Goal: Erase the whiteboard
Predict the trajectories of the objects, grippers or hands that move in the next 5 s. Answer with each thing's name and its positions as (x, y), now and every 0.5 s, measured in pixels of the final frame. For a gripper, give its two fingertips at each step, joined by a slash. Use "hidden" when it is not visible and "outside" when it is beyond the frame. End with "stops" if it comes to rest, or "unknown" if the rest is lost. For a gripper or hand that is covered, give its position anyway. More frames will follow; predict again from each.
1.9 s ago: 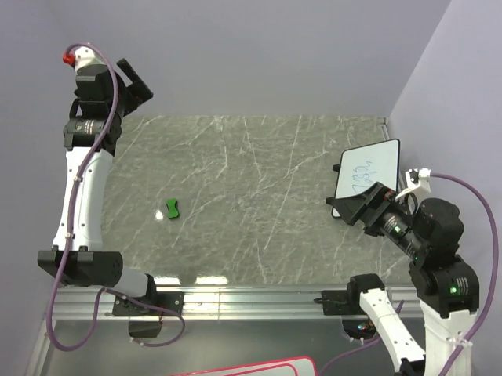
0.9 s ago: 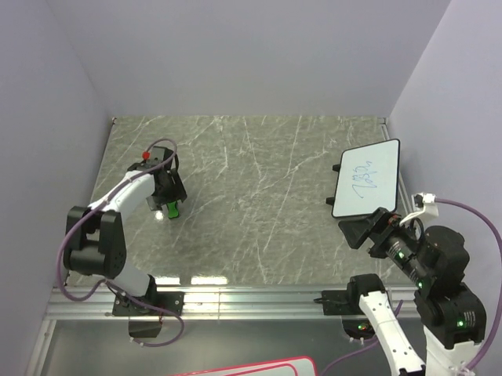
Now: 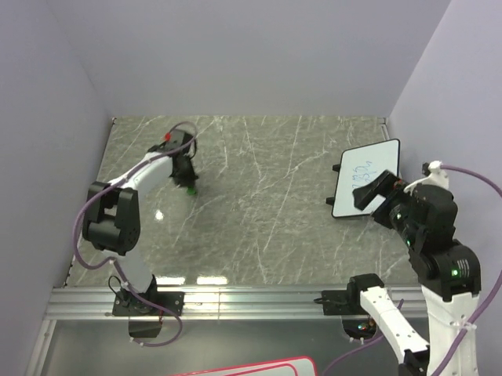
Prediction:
green eraser: (191, 186) (274, 179) (266, 177) (241, 179) (236, 179) (234, 177) (232, 176) (236, 168) (240, 163) (249, 161) (263, 157)
small black-framed whiteboard: (367, 179) (367, 179) (367, 179) (366, 179) (360, 175) (341, 168) (292, 176) (273, 176) (277, 164) (272, 161) (270, 160)
robot's left gripper: (191, 186)/(192, 186) (287, 169)/(287, 169) (265, 182)/(265, 182) (241, 180)/(241, 180) (236, 180)/(236, 180) (233, 179)/(234, 179) (231, 177)/(231, 177) (235, 170)/(235, 170) (239, 165)/(240, 165) (248, 161)/(248, 161) (263, 163)/(263, 163)
robot's right gripper: (355, 189)/(381, 204) (380, 169)/(402, 192) (403, 165)/(417, 189) (386, 165)/(397, 185) (378, 178)/(383, 187) (361, 165)/(361, 165) (303, 169)/(304, 169) (281, 166)/(281, 166) (287, 155)/(287, 155) (279, 153)/(279, 153) (277, 152)/(277, 152)

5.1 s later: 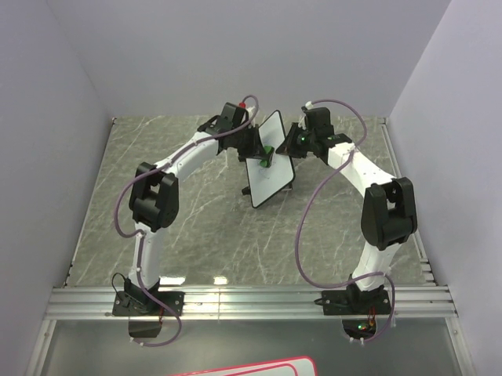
green eraser: (267, 156) (255, 147) (263, 147) (263, 144) (251, 152) (266, 160) (265, 160) (255, 152) (265, 153) (250, 174) (253, 179)
robot's left gripper: (267, 158)/(267, 158) (255, 149)/(256, 149) (264, 149)/(264, 149) (264, 147)/(265, 147) (250, 153)/(251, 153) (268, 164)/(268, 164) (264, 161)/(264, 161) (254, 153)/(255, 153) (269, 152)/(270, 152) (253, 173)/(254, 173) (251, 180)/(252, 180)

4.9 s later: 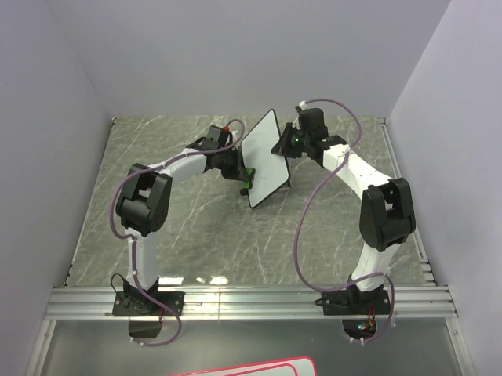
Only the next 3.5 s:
green eraser: (248, 178) (278, 184) (243, 171) (183, 181) (186, 192) stops
small black-framed whiteboard: (265, 158) (264, 161) (248, 171) stops
robot's left gripper: (250, 180)/(251, 180) (279, 186)/(279, 186) (247, 174)/(247, 174) (178, 181)/(179, 181) (152, 195)/(177, 185) (158, 183)/(182, 171) (159, 175)/(183, 160) (157, 163)/(183, 148)
robot's right gripper: (272, 152)/(272, 152) (271, 153)/(271, 153) (255, 163)/(256, 163) (246, 163)/(264, 171) (260, 154)/(282, 161) (295, 172)/(318, 180) (320, 208)/(338, 216) (331, 232)/(346, 238)

